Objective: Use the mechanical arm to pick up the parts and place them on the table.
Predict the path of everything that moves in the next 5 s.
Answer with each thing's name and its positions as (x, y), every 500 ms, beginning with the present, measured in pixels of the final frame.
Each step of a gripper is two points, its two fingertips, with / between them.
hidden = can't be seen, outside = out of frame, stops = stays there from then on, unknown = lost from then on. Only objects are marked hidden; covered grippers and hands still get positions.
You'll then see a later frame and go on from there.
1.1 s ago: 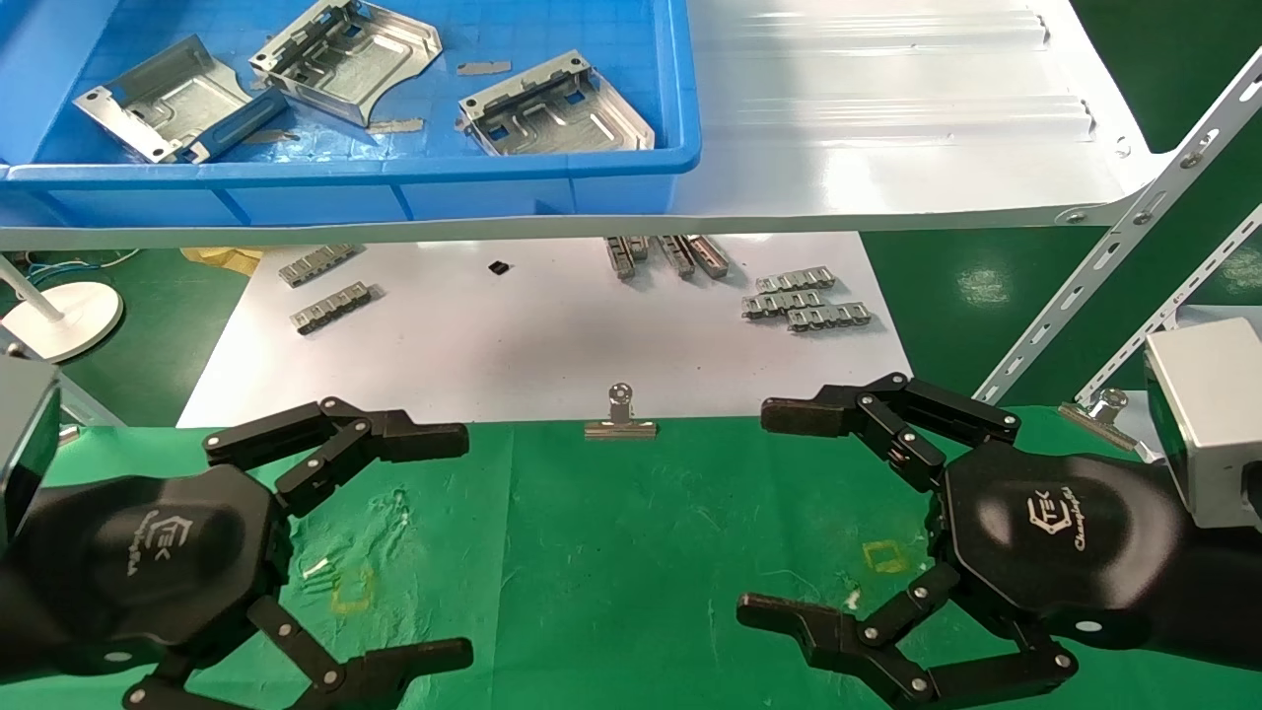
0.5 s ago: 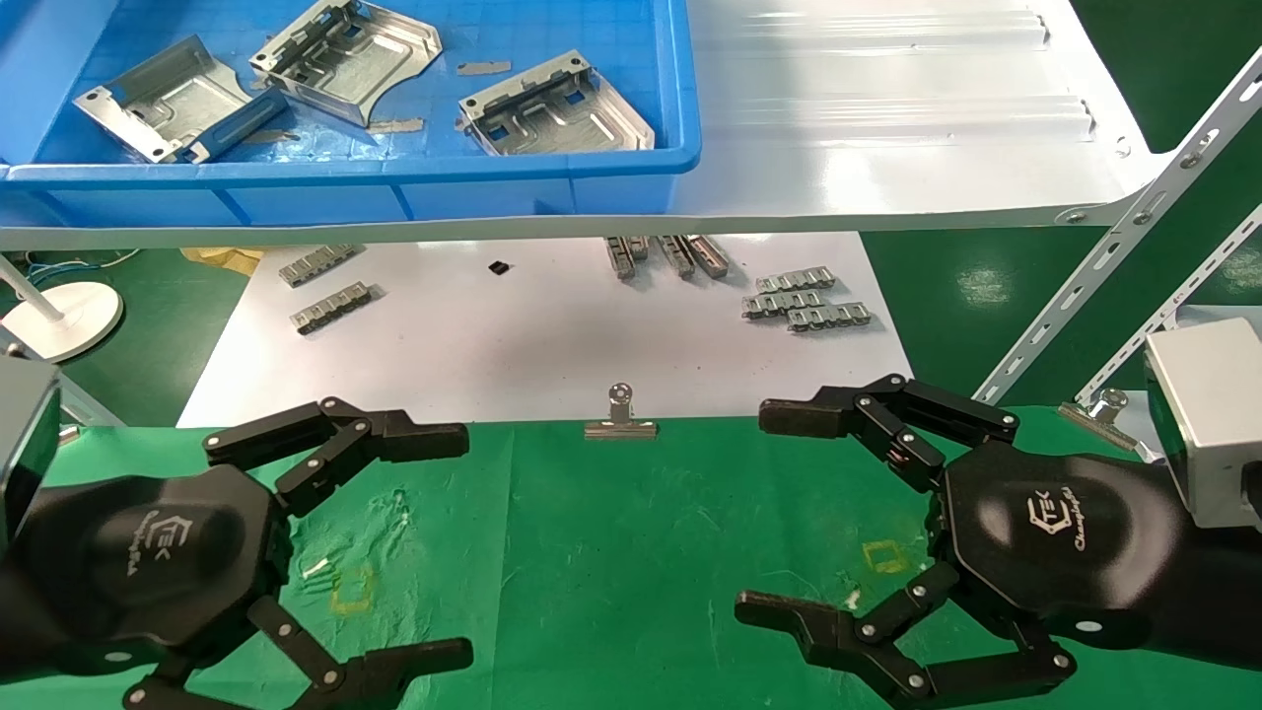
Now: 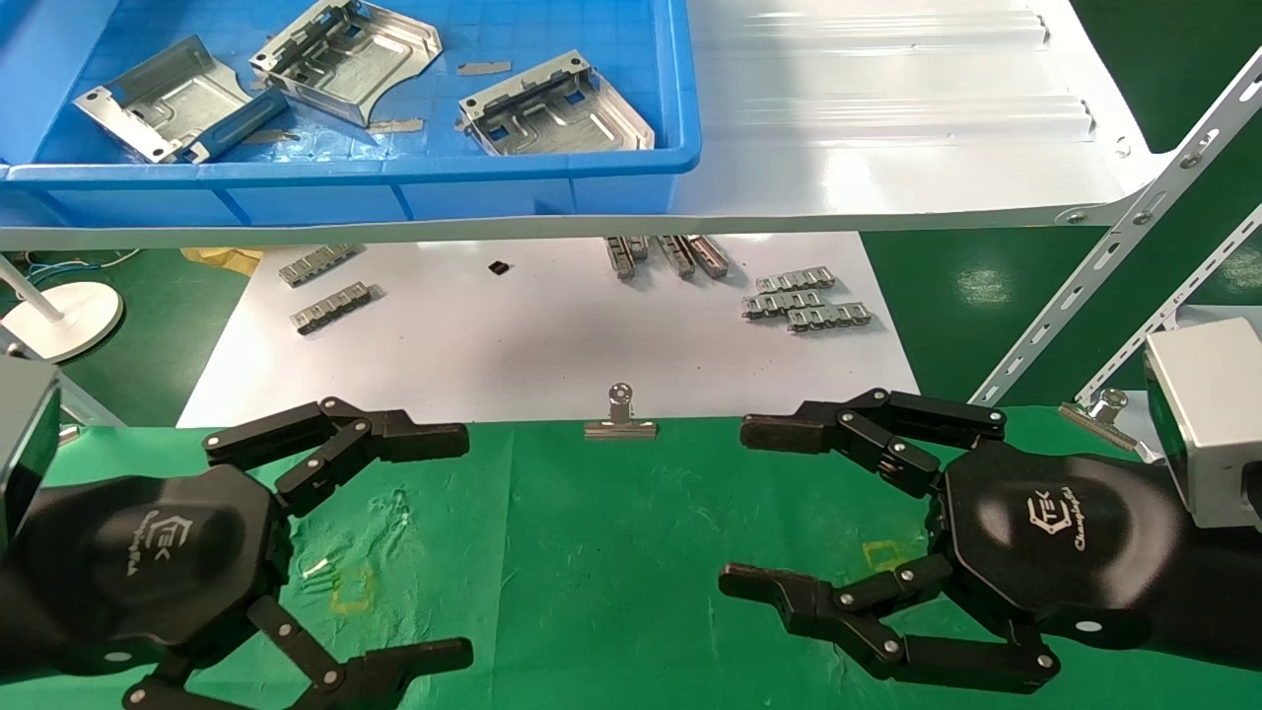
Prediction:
silver stamped metal bracket: (347, 57) (347, 57) (347, 57) (347, 57) (347, 57) (351, 59) (374, 58) (414, 40) (451, 154) (395, 351) (364, 477)
robot's left gripper: (461, 624)/(458, 452) (461, 623)/(458, 452) (448, 358)/(420, 213) outside (366, 14)/outside (361, 40)/(299, 3) (358, 39)/(329, 21) outside (435, 85)/(430, 69) (401, 280)/(399, 264) (380, 451)/(382, 436)
robot's right gripper: (736, 584)/(747, 425) (720, 535)/(726, 459) (717, 504)/(719, 485) (717, 499)/(718, 490) (717, 500)/(718, 490) (717, 516)/(721, 475) (726, 560)/(736, 441) (744, 599)/(755, 416) (750, 609)/(762, 411) stops

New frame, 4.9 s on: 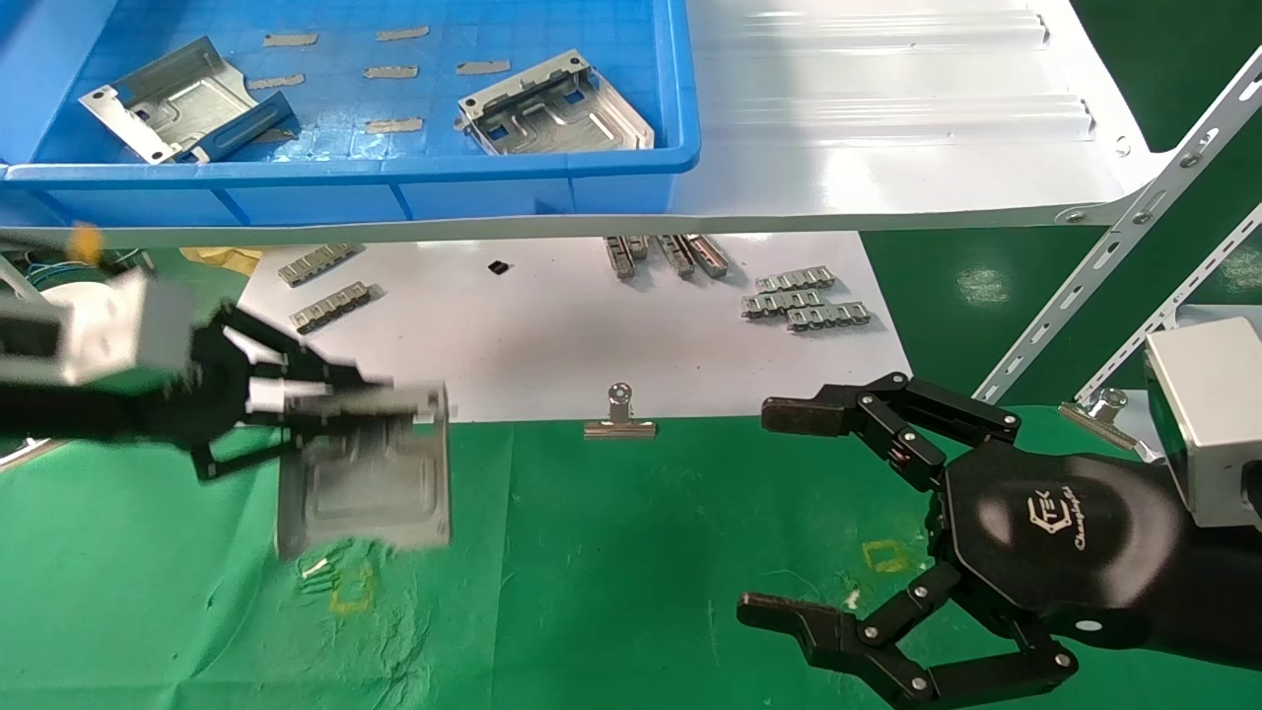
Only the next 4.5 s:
silver stamped metal bracket: (365, 467) (359, 516) (352, 564) stops
robot's left gripper: (384, 415)/(385, 400) (365, 514)/(367, 501) (369, 506)/(372, 487) (396, 468)/(392, 420) (401, 476)/(392, 395) (431, 490)/(418, 391) (454, 505)/(440, 394) (463, 542)/(452, 410) (462, 616)/(458, 449) (461, 632)/(458, 457)

